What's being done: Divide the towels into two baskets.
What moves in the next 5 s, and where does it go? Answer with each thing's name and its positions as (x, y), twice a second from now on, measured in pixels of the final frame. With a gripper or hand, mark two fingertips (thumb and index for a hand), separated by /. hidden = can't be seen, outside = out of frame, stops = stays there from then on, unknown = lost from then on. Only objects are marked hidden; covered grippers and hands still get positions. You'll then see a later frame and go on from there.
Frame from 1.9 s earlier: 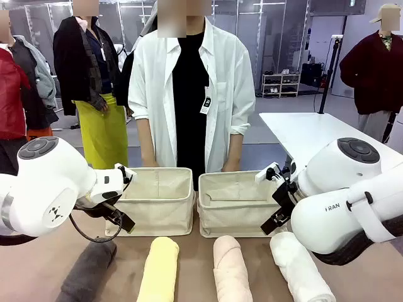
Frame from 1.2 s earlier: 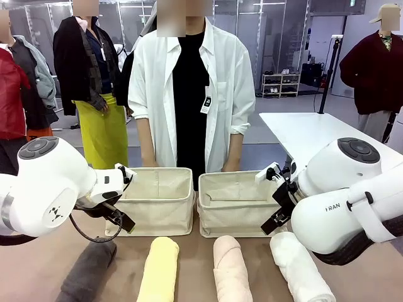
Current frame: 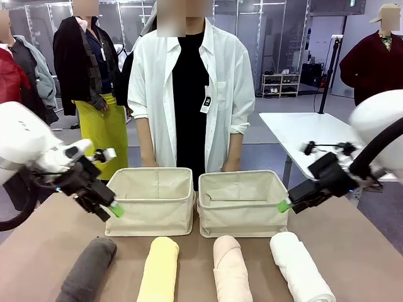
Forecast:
hand on the left: (157, 174)/(151, 184) (159, 174)/(153, 184) (163, 173)/(157, 183) (173, 173)/(168, 183) (181, 174)/(176, 183) (182, 174)/(176, 183) (173, 172)/(167, 182) (165, 170)/(158, 181) (160, 172)/(154, 182) stops
hand on the right: (222, 173)/(227, 184) (223, 173)/(228, 184) (225, 173)/(230, 184) (232, 165)/(236, 174) (238, 157)/(245, 168) (238, 157)/(248, 171) (236, 158)/(245, 173) (231, 158)/(241, 173) stops
robot's left gripper: (121, 215)/(109, 218) (50, 202)/(52, 223) outside outside stops
robot's right gripper: (294, 211)/(280, 208) (349, 224)/(350, 201) outside outside outside outside outside (373, 220)/(356, 200) (339, 229)/(315, 220) (318, 242)/(290, 234) (310, 251)/(281, 247)

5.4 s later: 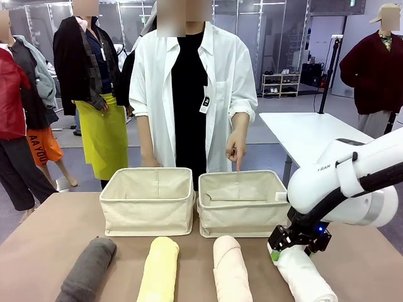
rolled white towel: (302, 272) (301, 272) (300, 265) (301, 223) (295, 214) (293, 209) (266, 195) (244, 186) (241, 195) (240, 200) (239, 203)
robot's right gripper: (303, 261)/(274, 258) (294, 268)/(276, 269) (290, 263)/(277, 264) (285, 219)/(277, 225) (275, 210)/(271, 218) (273, 203)/(268, 212) (237, 177)/(237, 186) (230, 186)/(231, 194) (229, 192)/(231, 207) (229, 187)/(232, 205) (229, 186)/(232, 205)

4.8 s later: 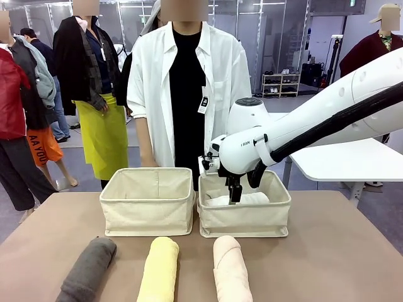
hand on the left: (157, 174)/(150, 184) (157, 174)/(150, 184) (157, 174)/(150, 184) (157, 174)/(150, 184) (157, 174)/(151, 183) (159, 173)/(153, 183) (164, 169)/(158, 180) (168, 161)/(162, 171) (170, 155)/(162, 165) (166, 156)/(156, 168) (160, 156)/(151, 168)
hand on the right: outside outside outside (222, 173)/(227, 184) (222, 173)/(227, 184) (223, 173)/(228, 184) (227, 172)/(232, 184) (237, 172)/(242, 183) (246, 172)/(250, 183) (244, 172)/(248, 183) (236, 172)/(241, 183)
robot's left gripper: outside outside outside outside outside outside outside outside outside outside (7, 197)/(5, 220)
robot's right gripper: (229, 185)/(231, 203) (229, 186)/(232, 205) (230, 186)/(232, 205) (257, 174)/(255, 191) (306, 206)/(299, 212) (361, 244)/(361, 233) (400, 259)/outside stops

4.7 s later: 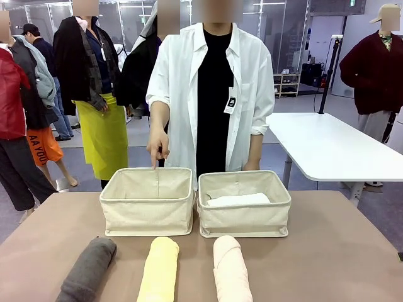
rolled dark gray towel: (87, 274) (87, 274) (87, 274) (87, 274) (87, 274) (87, 274) (87, 274) (87, 274) (86, 273) (81, 253) (73, 228)
hand on the left: (164, 157)/(154, 169) (157, 155)/(149, 168) (156, 157)/(149, 170) (156, 158)/(149, 171) (156, 159)/(149, 173) stops
hand on the right: (243, 172)/(247, 183) (231, 172)/(236, 184) (227, 172)/(232, 184) stops
robot's left gripper: outside (22, 213)/(15, 232) (58, 224)/(43, 234) (77, 228)/(57, 236) (85, 239)/(64, 247) (93, 250)/(71, 256) (101, 259)/(79, 264) (106, 268)/(86, 271) (104, 271)/(95, 272) (103, 245)/(94, 245) (93, 230)/(91, 222)

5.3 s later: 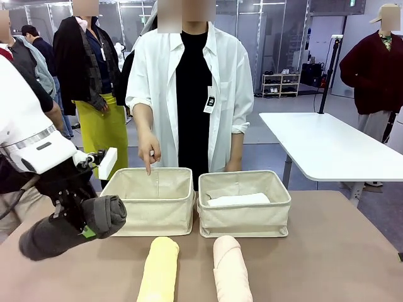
rolled dark gray towel: (73, 228) (77, 223) (111, 184) (137, 170) (148, 173) (149, 184) (152, 198) stops
hand on the left: (158, 160)/(149, 175) (158, 160)/(150, 175) (158, 160)/(150, 175) (158, 160)/(150, 174) (157, 167)/(150, 178) (157, 173)/(150, 182) stops
robot's left gripper: (93, 236)/(98, 224) (96, 232)/(102, 220) (122, 196)/(128, 187) (148, 178)/(153, 171) (160, 183)/(165, 177) (153, 186)/(161, 175) (149, 187)/(158, 173) (149, 185)/(157, 171) (150, 187)/(158, 172) (147, 182)/(155, 169) (109, 173)/(120, 170)

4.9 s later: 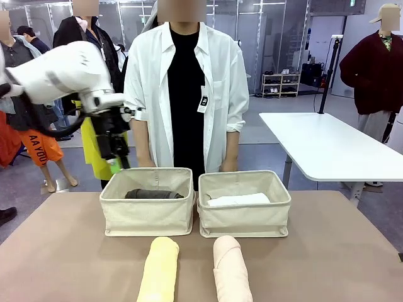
hand on the left: (155, 174)/(149, 184) (155, 174)/(149, 184) (156, 174)/(150, 184) (157, 174)/(151, 184) (160, 174)/(153, 183) (167, 172)/(162, 182) (168, 168)/(162, 179) (166, 166)/(159, 179) (155, 170)/(149, 181) (149, 167)/(144, 179) (150, 168)/(145, 180)
hand on the right: (220, 172)/(225, 184) (220, 172)/(225, 184) (221, 172)/(226, 184) (222, 172)/(227, 184) (223, 170)/(228, 181) (224, 158)/(226, 166) (235, 156)/(245, 171) (232, 156)/(241, 172) (228, 157)/(239, 174) stops
robot's left gripper: (119, 173)/(130, 168) (59, 196)/(70, 201) outside/(1, 241) outside stops
robot's right gripper: (401, 260)/outside (401, 260)/outside (401, 260)/outside (401, 260)/outside (401, 260)/outside (401, 260)/outside (401, 260)/outside (401, 260)/outside (401, 260)/outside (386, 253)/(389, 236) (329, 241)/(316, 225)

